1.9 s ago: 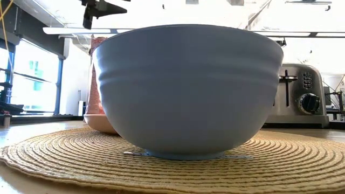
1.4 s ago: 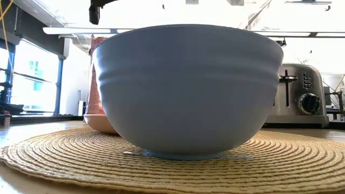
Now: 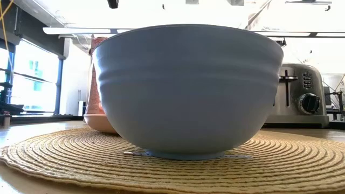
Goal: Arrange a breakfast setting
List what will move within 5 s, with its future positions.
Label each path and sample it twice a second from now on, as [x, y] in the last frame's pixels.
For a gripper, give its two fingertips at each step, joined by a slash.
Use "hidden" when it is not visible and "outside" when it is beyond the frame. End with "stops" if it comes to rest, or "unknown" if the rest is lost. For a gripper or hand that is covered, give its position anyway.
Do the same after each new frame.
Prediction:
robot's left gripper: outside outside outside outside outside [141, 29]/[142, 25] [127, 67]/[128, 64] [123, 91]/[126, 88] [121, 99]/[124, 96] [121, 100]/[126, 95] [114, 104]/[123, 95]

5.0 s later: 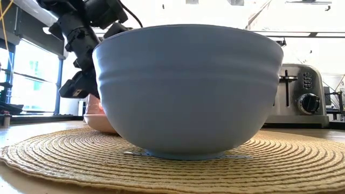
robot's left gripper: [114, 104]/[123, 95] [128, 66]/[134, 54] [138, 21]/[139, 7] [139, 21]/[140, 8] [138, 19]/[139, 6] [138, 20]/[139, 6] [139, 21]/[140, 7] [139, 22]/[141, 9] stops

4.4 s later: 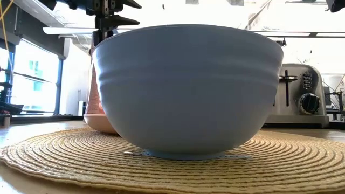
robot's right gripper: outside outside outside outside outside outside outside outside outside [244, 29]/[244, 29] [249, 61]/[249, 61]

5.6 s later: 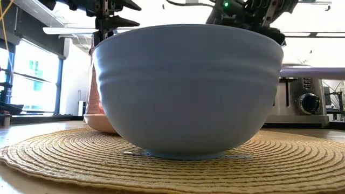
purple-handled utensil: [306, 72] [307, 115] [303, 135] [300, 142] [298, 145] [297, 146] stops
robot's left gripper: [139, 24]/[141, 11] [138, 26]/[140, 13] [138, 26]/[140, 14] [138, 26]/[140, 14] [138, 26]/[140, 14] [138, 26]/[140, 13] [138, 26]/[140, 13] [138, 26]/[139, 13] [133, 19]/[133, 5] [124, 17]/[124, 1] [118, 11]/outside
robot's right gripper: [256, 81]/[256, 81] [256, 108]/[256, 108] [252, 123]/[252, 123] [250, 127]/[250, 127] [251, 127]/[251, 127] [251, 124]/[249, 132] [247, 117]/[248, 126] [246, 60]/[244, 71] [246, 13]/[242, 22] [259, 2]/[254, 10] [265, 9]/[261, 17]

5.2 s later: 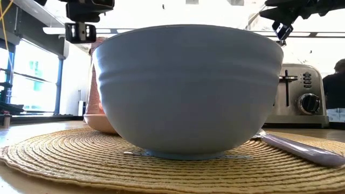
robot's left gripper: [112, 7]/outside outside outside outside outside outside outside outside outside outside outside

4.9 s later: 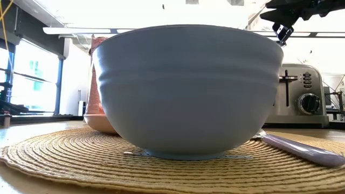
red apple: hidden hidden hidden hidden [5, 12] [55, 32] [86, 45] hidden hidden hidden hidden
robot's left gripper: outside outside outside outside outside [61, 36]/[71, 19] [96, 51]/[105, 40] [117, 72]/[126, 64] [121, 88]/[129, 81] [121, 93]/[130, 87] [121, 95]/[132, 87]

